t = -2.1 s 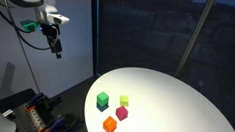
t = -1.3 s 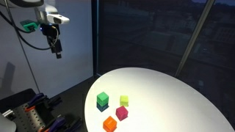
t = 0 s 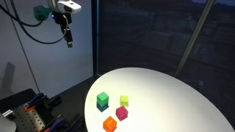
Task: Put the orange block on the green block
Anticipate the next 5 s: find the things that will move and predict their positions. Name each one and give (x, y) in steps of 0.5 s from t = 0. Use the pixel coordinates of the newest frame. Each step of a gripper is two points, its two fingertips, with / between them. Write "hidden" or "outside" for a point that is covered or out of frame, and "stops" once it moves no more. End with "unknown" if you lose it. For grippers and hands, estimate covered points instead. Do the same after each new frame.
gripper: (70, 48)/(66, 41) (79, 47)/(77, 39) (87, 48)/(86, 40) (94, 54)/(94, 46) (96, 64)/(97, 55) (98, 71)/(99, 62) (98, 71)/(99, 62) (99, 72)/(100, 62) (104, 74)/(104, 64) (107, 80)/(107, 69) (109, 89)/(109, 77)

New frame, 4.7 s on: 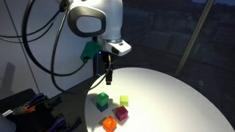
gripper: (108, 84)/(108, 73) (110, 92)/(109, 80) (111, 97)/(108, 85) (111, 101)/(108, 88) (112, 100)/(108, 88) (111, 102)/(108, 89) (114, 107)/(109, 94) (113, 113)/(105, 99) (111, 116)/(103, 102) (111, 122)/(102, 108) (111, 125)/(103, 111)

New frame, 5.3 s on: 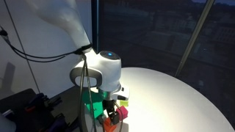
gripper: (112, 124)/(104, 110) (114, 125)/(106, 111) (116, 126)/(107, 113) (116, 127)/(107, 114) (116, 127)/(107, 114) (115, 127)/(106, 114) (114, 126)/(105, 114) (114, 128)/(105, 115) (114, 129)/(105, 116) (113, 130)/(107, 121) (112, 129)/(107, 123)

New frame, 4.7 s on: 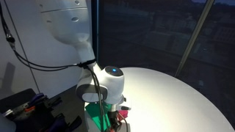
orange block: (110, 126) (110, 125) (110, 123) (109, 117) (108, 110) (106, 106) (106, 106) (106, 106) (106, 104) (106, 101) (105, 96)
gripper: (112, 129)/(107, 122) (113, 128)/(108, 122) (113, 125)/(108, 118) (111, 119)/(106, 112) (111, 111)/(105, 104) (109, 107)/(104, 101) (108, 108)/(103, 101) (108, 108)/(103, 102) (109, 106)/(104, 100) (110, 102)/(105, 97) (109, 98)/(104, 93)

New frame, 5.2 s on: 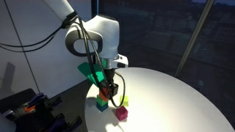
orange block: (105, 94) (103, 91) (101, 91) (101, 91) (101, 92) (103, 91) (103, 90) (103, 92) stops
gripper: (108, 97)/(103, 92) (107, 94)/(101, 89) (104, 93)/(99, 89) (104, 93)/(99, 89) (104, 94)/(99, 90) (106, 94)/(101, 90) (106, 93)/(101, 89) (105, 94)/(100, 91) stops

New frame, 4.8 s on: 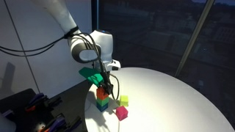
gripper: (105, 96)/(100, 92) (106, 96)/(99, 91) (108, 96)/(98, 89) (109, 92)/(99, 85) (106, 88)/(96, 80) (103, 85)/(94, 76) (96, 79)/(89, 71) (90, 71)/(83, 64) (86, 64)/(77, 58) (83, 62)/(74, 56) (82, 61)/(73, 56)

